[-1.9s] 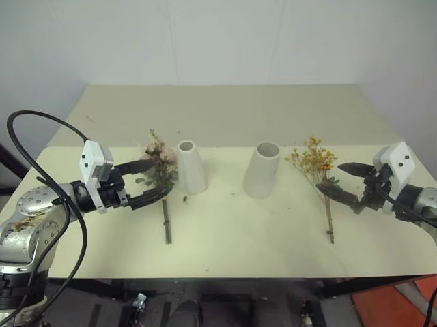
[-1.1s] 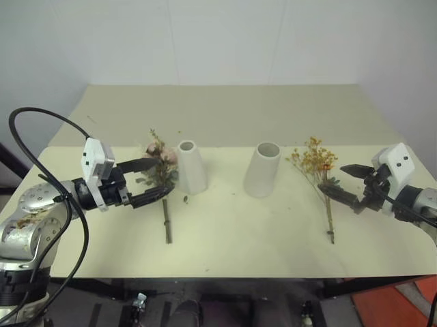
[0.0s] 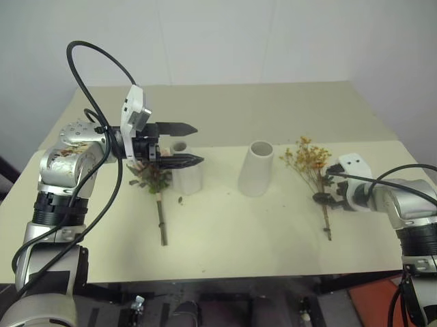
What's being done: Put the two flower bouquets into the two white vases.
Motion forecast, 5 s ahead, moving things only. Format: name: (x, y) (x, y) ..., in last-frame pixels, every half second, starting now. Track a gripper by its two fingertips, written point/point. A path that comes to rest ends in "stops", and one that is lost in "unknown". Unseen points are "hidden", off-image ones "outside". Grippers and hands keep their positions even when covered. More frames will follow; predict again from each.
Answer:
yellow flower bouquet: (312, 175) (326, 119) (340, 62) (326, 28) (296, 39) (274, 48) (264, 67) (249, 111) (253, 110) (257, 110) (262, 109)
left gripper: (199, 131)/(205, 159) (196, 129)/(203, 157) (192, 128)/(201, 156) (191, 128)/(199, 155) (191, 128)/(200, 155) (191, 127)/(200, 155) (190, 131)/(199, 159) (186, 134)/(195, 161) (179, 157)/(188, 177) (172, 181)/(180, 194) (168, 200)/(176, 206)
right gripper: (323, 176)/(312, 198) (326, 130)/(317, 143) (329, 83)/(323, 89) (308, 55)/(304, 57) (282, 76)/(278, 77) (261, 90)/(257, 91) (256, 114)/(252, 115) (268, 129)/(244, 139) (273, 140)/(255, 156) (277, 151)/(265, 174) (280, 161)/(273, 188)

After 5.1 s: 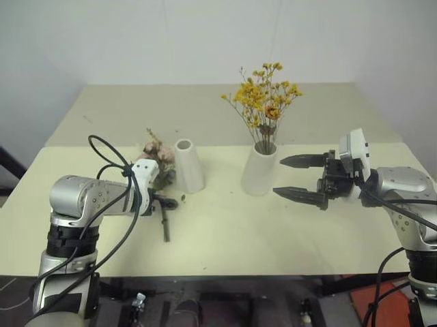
pink rose bouquet: (159, 174) (162, 174) (113, 110) (136, 74) (156, 50) (174, 33) (170, 35) (166, 38) (163, 40) (160, 42) (156, 44)
left gripper: (170, 200)/(178, 204) (156, 199)/(160, 202) (117, 152)/(122, 155) (141, 121)/(145, 124) (163, 98)/(167, 102) (183, 81)/(187, 85) (180, 86)/(184, 90) (178, 91)/(181, 95) (175, 95)/(179, 99) (174, 98)/(177, 102) (172, 101)/(175, 105)
right gripper: (279, 161)/(272, 189) (279, 163)/(272, 191) (277, 161)/(270, 190) (275, 160)/(265, 188) (274, 158)/(262, 184) (273, 156)/(258, 182) stops

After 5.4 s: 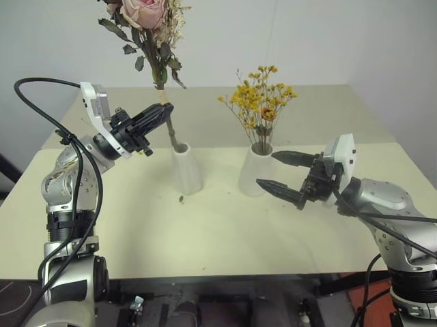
pink rose bouquet: (153, 46) (159, 44) (166, 42) (172, 42) (174, 41) (171, 39) (169, 38) (172, 38) (176, 39) (176, 40) (172, 41)
left gripper: (170, 103)/(173, 107) (174, 100)/(177, 104) (177, 97)/(181, 101) (182, 96)/(185, 100) (183, 96)/(186, 99) (180, 95)/(183, 98) (179, 93)/(182, 97) (182, 94)/(185, 97) (185, 94)/(187, 97) (184, 95)/(187, 99) (181, 96)/(184, 99)
right gripper: (271, 155)/(256, 180) (269, 155)/(253, 180) (267, 155)/(251, 180) (265, 155)/(250, 181) (265, 156)/(249, 181) (262, 156)/(246, 181) stops

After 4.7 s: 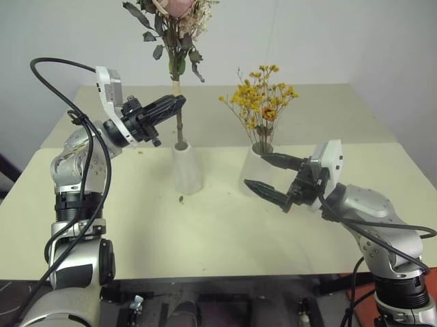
pink rose bouquet: (175, 40) (170, 41) (172, 43) (170, 42) (170, 27) (167, 22) (158, 28) (155, 31) (161, 29) (169, 34) (171, 43)
left gripper: (183, 95)/(186, 99) (180, 96)/(183, 99) (181, 98)/(184, 102) (180, 97)/(183, 101) (180, 78)/(184, 82) (178, 72)/(181, 76) (170, 82)/(173, 86) (167, 87)/(170, 91) (172, 84)/(176, 88) (179, 89)/(182, 93) (180, 100)/(184, 104)
right gripper: (260, 156)/(244, 181) (259, 157)/(243, 182) (259, 157)/(243, 181) (258, 155)/(242, 180) (264, 152)/(246, 175) (271, 150)/(253, 173) (275, 150)/(257, 173) (274, 151)/(256, 175) (271, 150)/(252, 174) stops

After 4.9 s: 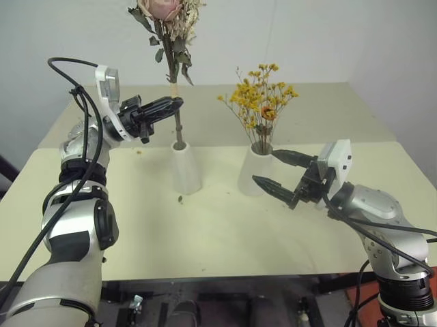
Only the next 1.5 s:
pink rose bouquet: (171, 41) (171, 51) (172, 62) (184, 93)
left gripper: (180, 97)/(184, 102) (180, 109)/(183, 112) (180, 120)/(182, 124) (172, 123)/(178, 137)

